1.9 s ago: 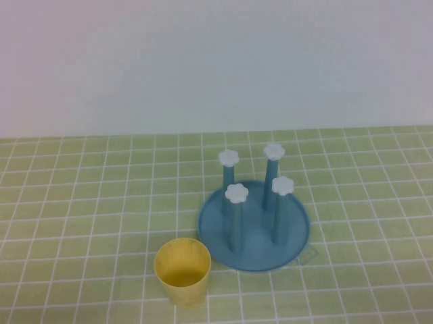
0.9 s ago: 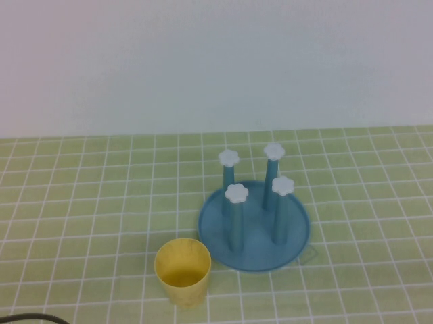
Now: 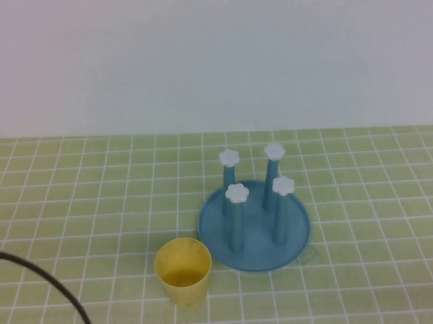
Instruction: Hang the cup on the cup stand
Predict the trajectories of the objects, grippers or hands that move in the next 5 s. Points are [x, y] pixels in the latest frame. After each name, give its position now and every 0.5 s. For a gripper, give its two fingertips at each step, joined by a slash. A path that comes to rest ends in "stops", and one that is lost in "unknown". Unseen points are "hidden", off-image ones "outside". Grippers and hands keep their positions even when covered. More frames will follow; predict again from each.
yellow plastic cup: [183, 271] [183, 271] [183, 271] [183, 271] [245, 249] [389, 250] hidden hidden hidden [432, 269] hidden
robot's left gripper: outside [97, 202]/[102, 200] [141, 206]/[164, 205] [160, 245]/[183, 254] [200, 245]/[200, 246] [409, 223]/[410, 223] outside outside outside outside outside

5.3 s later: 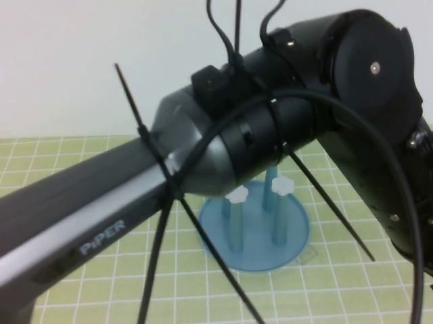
yellow plastic cup: hidden hidden [427, 227] [430, 176] hidden hidden hidden hidden hidden hidden hidden

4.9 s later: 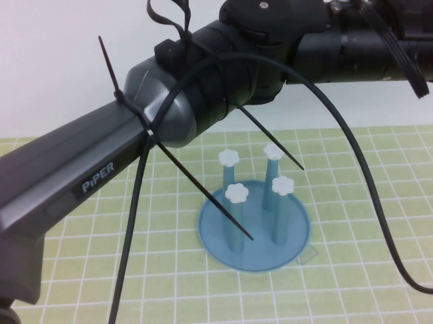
yellow plastic cup: hidden hidden hidden hidden hidden hidden [417, 103] [302, 106] [245, 121] [233, 140] [230, 159]
robot's left gripper: outside outside outside outside outside outside [322, 64]/[322, 64] [183, 34]/[183, 34] outside [72, 60]/[72, 60] [71, 67]/[71, 67]
robot's right gripper: outside outside outside outside outside outside outside [285, 91]/[314, 75] [222, 114]/[249, 95] [209, 144]/[233, 123] [211, 159]/[235, 133]

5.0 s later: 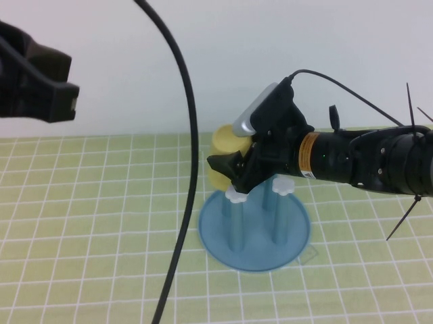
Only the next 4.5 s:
yellow plastic cup: [230, 159] [233, 166] [233, 173] stops
robot's left gripper: [71, 67]/[71, 67] [73, 48]/[73, 48] outside outside outside outside outside stops
robot's right gripper: [211, 159]/[235, 133] [213, 163]/[239, 139] [213, 160]/[242, 133] [280, 27]/[297, 15] outside outside outside outside outside outside

